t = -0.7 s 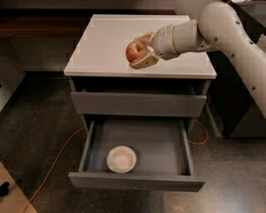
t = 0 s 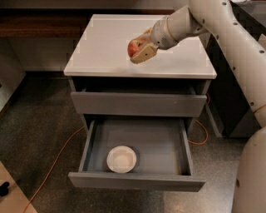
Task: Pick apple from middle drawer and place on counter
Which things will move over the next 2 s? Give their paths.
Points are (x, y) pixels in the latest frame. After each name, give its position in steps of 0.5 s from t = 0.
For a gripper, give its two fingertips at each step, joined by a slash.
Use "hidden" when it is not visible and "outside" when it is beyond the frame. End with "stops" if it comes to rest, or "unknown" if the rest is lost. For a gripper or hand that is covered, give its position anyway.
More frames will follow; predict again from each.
red apple: (138, 49) (140, 51) (142, 55) (144, 57) (144, 56)
robot gripper: (131, 61)/(135, 42) (134, 62)/(138, 44) (138, 64)/(140, 48) (139, 67)/(142, 50) (140, 68)/(142, 50)

